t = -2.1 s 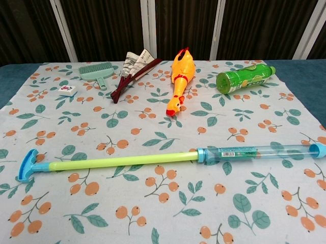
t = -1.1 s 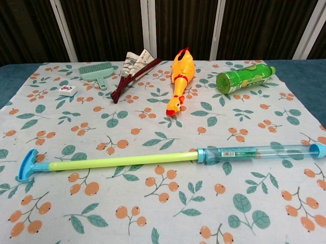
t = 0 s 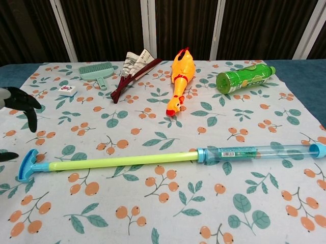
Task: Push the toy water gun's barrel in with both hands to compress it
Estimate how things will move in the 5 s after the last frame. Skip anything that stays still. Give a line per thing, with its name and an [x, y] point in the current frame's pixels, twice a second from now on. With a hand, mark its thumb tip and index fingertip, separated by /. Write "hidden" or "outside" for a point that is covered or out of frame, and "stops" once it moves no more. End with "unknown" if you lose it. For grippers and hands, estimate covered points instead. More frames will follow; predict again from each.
blue and green toy water gun: [176, 157] [176, 157] [176, 157] [176, 157] [178, 157] [184, 151] [185, 149] [187, 150] stops
left robot hand: [18, 155]/[34, 131] [44, 164]/[53, 147] [45, 171]/[52, 158] [47, 174]/[53, 163] [47, 170]/[50, 161] [49, 158]/[53, 149] [48, 152]/[51, 143] [48, 151]/[52, 142] [49, 149]/[53, 140] stops
right robot hand: outside outside outside outside outside outside outside [323, 158]/[311, 117] [321, 164]/[310, 140] [325, 168]/[320, 148] [325, 168]/[324, 152]

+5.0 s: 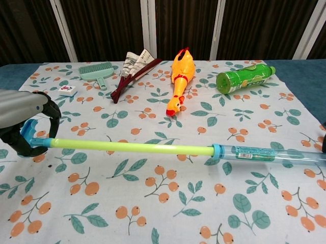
blue and green toy water gun: [188, 150] [191, 152] [187, 146] [183, 135] [177, 130] [175, 128] [181, 127] [188, 128] [193, 129] [192, 139] [188, 150]
left robot hand: [47, 148]/[51, 139] [48, 148]/[53, 139] [49, 147]/[55, 137] [57, 136]/[61, 126] [58, 129]/[62, 120] [70, 131]/[74, 121] [88, 133]/[92, 123] [102, 137]/[105, 126] [109, 138]/[112, 127] [109, 144]/[118, 115] [81, 141]/[101, 84]
right robot hand: [325, 168]/[324, 152] outside [325, 156]/[325, 142] [318, 147]/[314, 134] [302, 144]/[298, 130] [283, 139]/[279, 125] [277, 135]/[273, 121] [277, 134]/[273, 120] [277, 134]/[273, 120] [278, 133]/[268, 104] [293, 131]/[277, 82]

